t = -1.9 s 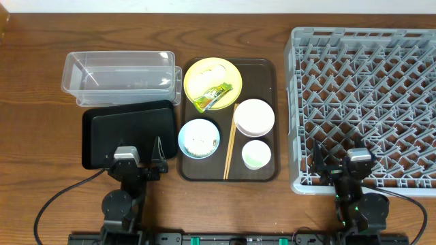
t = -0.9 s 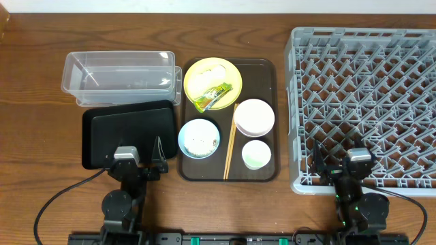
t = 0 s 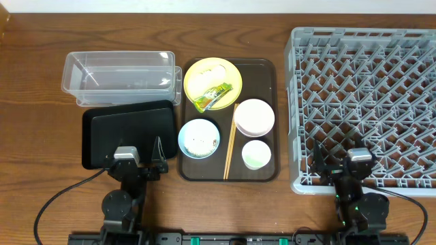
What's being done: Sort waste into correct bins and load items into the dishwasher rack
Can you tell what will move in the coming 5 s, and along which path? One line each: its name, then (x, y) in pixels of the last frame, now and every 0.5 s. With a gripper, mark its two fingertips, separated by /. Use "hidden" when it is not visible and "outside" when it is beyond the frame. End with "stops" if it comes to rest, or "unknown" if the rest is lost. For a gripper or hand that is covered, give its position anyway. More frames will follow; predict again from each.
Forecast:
green snack wrapper: (213, 97) (213, 97) (214, 96) (215, 94) (216, 93) (216, 93) (217, 92) (211, 85) hidden (150, 78) (148, 80)
robot's left gripper: (123, 140)/(157, 139) (125, 139)/(159, 136) (133, 137)/(167, 135) (149, 110)/(182, 112) (186, 68)/(213, 81) (201, 87)/(222, 98) (204, 95)/(219, 102) (211, 98)/(212, 98) (177, 66)/(177, 66) (142, 72)/(154, 61) (182, 64)/(204, 67)
robot's right gripper: (317, 140)/(355, 137) (326, 133)/(366, 134) (322, 128)/(360, 129) (318, 126)/(355, 126) stops

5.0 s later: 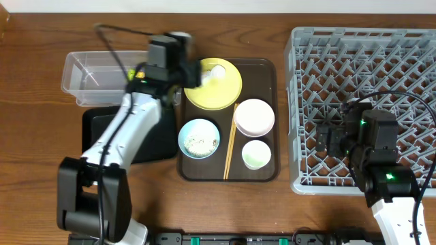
crumpled white napkin: (207, 76) (207, 76) (207, 76) hidden hidden (171, 37) (153, 67) (146, 79) stops
robot's left gripper: (182, 64)/(204, 67) (197, 59)/(219, 69) (200, 71)/(218, 83) (204, 83)/(211, 88) (205, 85)/(206, 85) (172, 61)/(173, 61) (138, 78)/(152, 62) (148, 87)/(173, 71) (203, 118)/(228, 116) (212, 131)/(225, 132) (216, 133)/(220, 134)

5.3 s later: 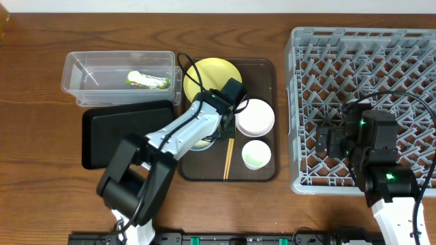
light blue bowl: (198, 131) (185, 126) (153, 120) (148, 123) (150, 123) (151, 123) (149, 119) (146, 113) (144, 112) (167, 117) (204, 127)
rice leftovers: (199, 137) (185, 132) (149, 126) (138, 140) (140, 145) (143, 144) stops
robot's left gripper: (217, 133)/(217, 133) (203, 122)/(204, 122) (167, 111)/(168, 111) (148, 114)/(148, 113) (147, 109)/(147, 108) (147, 108)/(147, 108) (140, 97)/(140, 97) (143, 101)/(142, 101) (139, 96)/(139, 96) (168, 92)/(168, 91) (222, 124)/(222, 124)

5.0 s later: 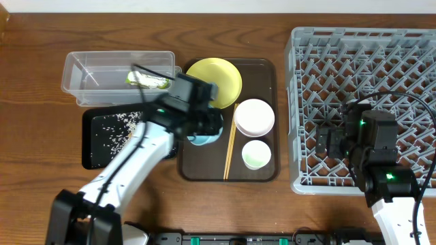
light blue bowl: (204, 127) (209, 135) stops
white cup: (256, 154) (256, 154) (256, 154) (254, 145) (248, 122) (241, 99) (246, 93) (261, 106) (266, 110) stops
robot's left gripper: (222, 124)/(222, 124) (224, 136)/(228, 137) (217, 133)/(231, 137) (235, 138)/(249, 144) (243, 149)/(244, 149) (233, 118)/(234, 118) (238, 95)/(238, 94) (256, 111)/(256, 111) stops
robot's right gripper: (318, 128)/(355, 128) (318, 128)/(355, 128) (318, 128)/(355, 128) (318, 128)/(355, 128) (318, 128)/(355, 128) (310, 115)/(346, 112) (269, 133)/(285, 114) (265, 123)/(276, 98) (265, 124)/(272, 101) (266, 122)/(271, 103) (267, 120)/(271, 104)

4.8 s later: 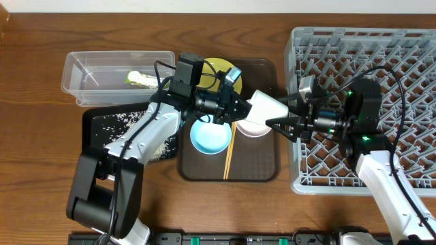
white cup: (266, 109) (267, 108) (293, 94) (324, 77) (339, 82) (348, 104) (358, 126) (357, 130) (354, 130) hidden hidden
robot's left gripper: (258, 113)/(258, 112) (255, 114)/(260, 109) (211, 117)/(226, 116) (186, 112)/(204, 112) (182, 114)/(200, 115) (182, 114)/(200, 115) (182, 114)/(200, 115) (182, 114)/(200, 115) (159, 131)/(181, 127) (132, 139)/(155, 126) (122, 142)/(144, 126)
robot's right gripper: (266, 121)/(271, 104) (267, 118)/(273, 104) (283, 112)/(297, 106) (321, 84)/(343, 81) (346, 93)/(368, 94) (352, 117)/(373, 121) (351, 122)/(372, 126) (342, 118)/(378, 127) (323, 88)/(354, 89) (256, 100)/(278, 84) (261, 110)/(272, 103)

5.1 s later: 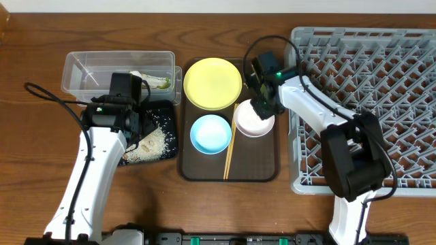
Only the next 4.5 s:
light blue bowl: (211, 134) (211, 134) (211, 134) (211, 134) (211, 134) (211, 134) (211, 134) (211, 134) (211, 134) (216, 127)
pale pink bowl: (254, 118) (257, 105) (301, 59) (346, 22) (336, 38) (326, 49) (317, 57) hidden (309, 67) (309, 67)
robot's left gripper: (122, 142)/(144, 126) (122, 142)/(144, 126) (122, 142)/(144, 126) (122, 142)/(144, 126) (122, 142)/(144, 126) (122, 142)/(144, 126) (122, 142)/(144, 126) (109, 148)/(131, 131) (99, 153)/(120, 134) (99, 153)/(120, 134)
robot's right gripper: (264, 111)/(270, 107) (275, 94)/(275, 94) (336, 33)/(336, 33) (360, 23)/(360, 23) (351, 39)/(351, 39) (340, 51)/(340, 51) (305, 72)/(325, 69) (261, 78)/(279, 75) (224, 126)/(234, 122) (230, 125)/(230, 125)

